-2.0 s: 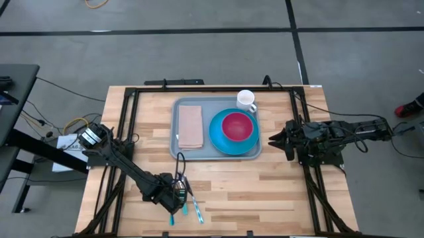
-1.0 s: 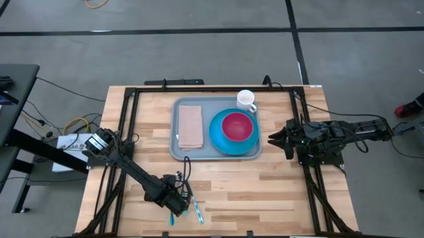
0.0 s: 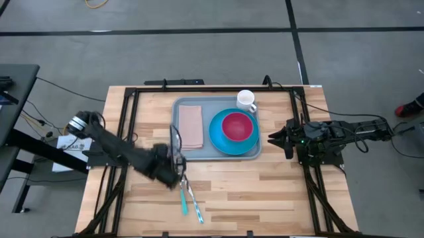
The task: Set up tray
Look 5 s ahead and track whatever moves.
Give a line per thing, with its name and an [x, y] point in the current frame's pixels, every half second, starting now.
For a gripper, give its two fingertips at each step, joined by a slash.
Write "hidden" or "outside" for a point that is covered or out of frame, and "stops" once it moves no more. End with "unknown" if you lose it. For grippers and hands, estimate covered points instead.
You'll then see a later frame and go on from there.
fork with teal handle: [173, 169] [180, 126] [185, 124] stops
robot's left gripper: [172, 164]/[172, 164] [180, 122]/[180, 122] [186, 121]/[186, 121] [184, 122]/[184, 122] [182, 122]/[184, 122] [186, 118]/[189, 118] [184, 161]/[186, 161] [178, 192]/[183, 192] [179, 191]/[184, 190] [178, 192]/[184, 192] [180, 195]/[185, 195]

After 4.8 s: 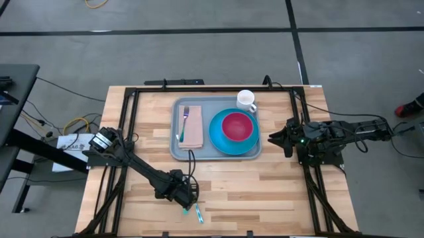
spoon with turquoise handle: [183, 193] [182, 190] [184, 161] [188, 124] stops
robot's left gripper: [180, 195]/[186, 195] [182, 194]/[183, 194] [187, 159]/[188, 159] [188, 120]/[189, 120] [192, 127]/[193, 127] [190, 125]/[191, 125] [189, 124]/[193, 125] [194, 119]/[200, 120] [196, 165]/[202, 165] [200, 198]/[206, 196] [191, 195]/[197, 193]

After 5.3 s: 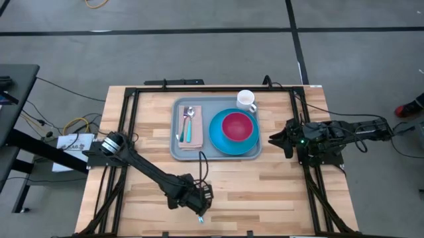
knife with blue patterned handle: [193, 198] [193, 198] [193, 198] [194, 197] [195, 192] [196, 188] [196, 176] [197, 155] [197, 133] [197, 124] [196, 124]
robot's left gripper: [193, 200]/[200, 198] [191, 208]/[197, 207] [192, 205]/[199, 203] [193, 207]/[199, 205] [195, 205]/[196, 205] [198, 204]/[198, 203] [196, 185]/[197, 185] [200, 151]/[200, 151] [200, 127]/[200, 127] [198, 132]/[198, 132] [197, 128]/[197, 128]

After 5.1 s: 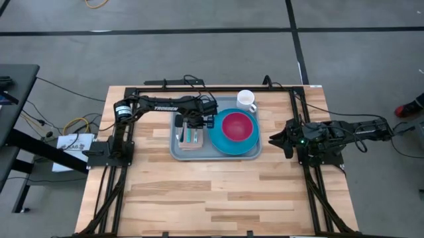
robot's left gripper: [196, 127]/[197, 127] [192, 127]/[197, 127] [204, 108]/[209, 109] [210, 99]/[214, 101] [210, 100]/[214, 101] [212, 109]/[215, 112] [171, 135]/[168, 143] [136, 144]/[132, 151] [137, 149]/[132, 155] [153, 149]/[151, 155] [163, 142]/[162, 148]
robot's right gripper: [269, 142]/[270, 138] [269, 142]/[270, 138] [274, 140]/[273, 136] [278, 141]/[276, 136] [274, 148]/[271, 142] [268, 154]/[266, 148] stops

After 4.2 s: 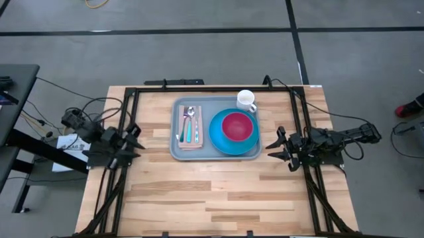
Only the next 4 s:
robot's left gripper: [143, 148]/[140, 154] [157, 149]/[155, 155] [165, 141]/[164, 147] stops

